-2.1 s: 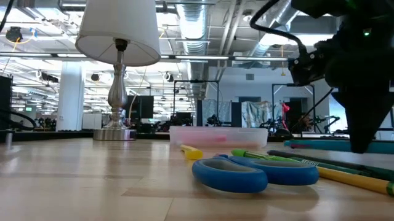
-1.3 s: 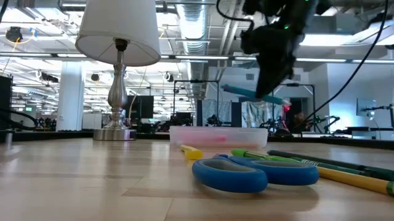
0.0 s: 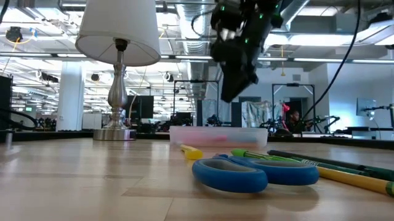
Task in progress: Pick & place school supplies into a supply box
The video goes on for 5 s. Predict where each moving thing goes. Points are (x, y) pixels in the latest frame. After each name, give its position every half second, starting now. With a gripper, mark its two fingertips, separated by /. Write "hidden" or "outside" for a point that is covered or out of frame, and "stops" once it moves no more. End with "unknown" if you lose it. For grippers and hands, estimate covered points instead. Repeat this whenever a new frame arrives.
yellow highlighter: (191, 152) (191, 152) (191, 152) (191, 152) (191, 152) (191, 152) (191, 152) (191, 152) (191, 152) (187, 152) (169, 152)
robot's left gripper: outside outside (148, 5)/outside (170, 19)/(177, 5) (176, 62)/(172, 56) (191, 109)/(179, 112) (194, 142)/(179, 147) (196, 143)/(181, 148) (193, 151)/(179, 156) (170, 158)/(156, 160) (147, 164)/(144, 165)
robot's right gripper: (223, 98)/(226, 101) (227, 42)/(228, 46) (257, 8)/(257, 13) outside outside outside outside outside outside outside outside

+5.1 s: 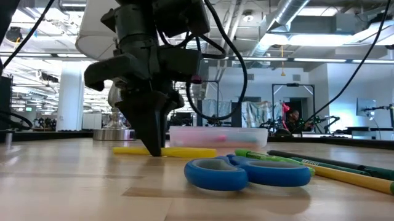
yellow highlighter: (165, 152) (157, 136) (172, 116) (196, 105) (212, 130) (215, 137) stops
robot's left gripper: (141, 165)/(139, 166) (141, 150)/(140, 150) (167, 113)/(167, 113) (199, 106)/(200, 106) (204, 103)/(209, 102) (208, 44)/(211, 33) outside outside outside stops
robot's right gripper: outside outside outside outside outside outside (345, 46)/(347, 57) (343, 46)/(346, 59) (339, 53)/(343, 65) (338, 50)/(343, 63) (331, 40)/(337, 57)

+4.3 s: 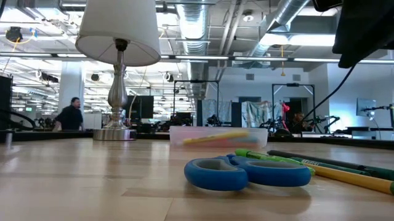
dark green pen: (369, 170) (369, 170) (369, 170) (369, 170) (369, 170) (371, 169) (374, 167) (383, 166) (390, 167) (390, 167) (318, 134)
robot's right gripper: (338, 54)/(343, 66) (332, 40)/(338, 55) (350, 88)/(360, 101) (341, 139)/(354, 147) (324, 142)/(337, 148) (344, 166)/(356, 170) outside outside outside outside (340, 123)/(340, 123)

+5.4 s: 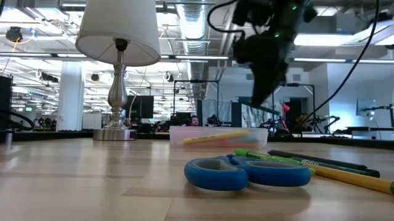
dark green pen: (260, 108) (238, 111) (237, 138) stops
blue-handled scissors: (245, 171) (245, 171) (245, 171) (245, 171) (245, 171) (221, 170) (198, 170) (154, 165) (109, 157) stops
robot's left gripper: outside outside outside outside (226, 47)/(224, 28) (296, 121)/(307, 112) (272, 163)/(279, 163) (195, 168)/(188, 168) (155, 115)/(145, 110) (161, 71)/(167, 59) (92, 114)/(105, 107)
robot's right gripper: (254, 105)/(254, 106) (232, 108)/(233, 108) (226, 100)/(231, 104) (248, 50)/(250, 58) (320, 15)/(318, 26) outside outside outside outside outside outside

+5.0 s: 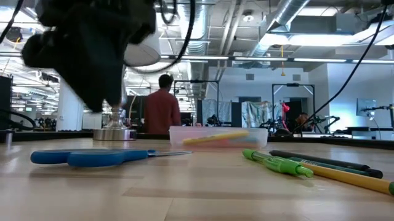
blue-handled scissors: (108, 157) (108, 157) (115, 158) (132, 158) (139, 158) (142, 158) (143, 158) (143, 158) (142, 157) (139, 153) (158, 133)
robot's left gripper: (98, 110)/(111, 103) (73, 140)/(85, 137) (73, 165)/(83, 166) (91, 165)/(90, 171) (107, 162)/(95, 170) (105, 166)/(96, 170) (109, 166)/(100, 170) (108, 166)/(100, 170) (104, 166)/(96, 170) (103, 152)/(96, 156) (113, 129)/(109, 130)

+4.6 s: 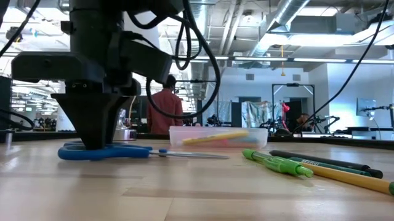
blue-handled scissors: (138, 152) (166, 127) (194, 101) (209, 94) (213, 102) (209, 123) (211, 134) stops
robot's left gripper: (101, 152)/(94, 156) (125, 113)/(123, 113) (178, 103)/(182, 102) (200, 99)/(203, 98) (200, 100)/(201, 100) (191, 121)/(190, 123) (190, 121)/(189, 123) (211, 81)/(211, 77) (232, 13)/outside outside outside
robot's right gripper: outside outside outside outside outside outside outside outside/(393, 6) (346, 64)/(352, 74) (296, 71)/(303, 82) (294, 72)/(300, 82)

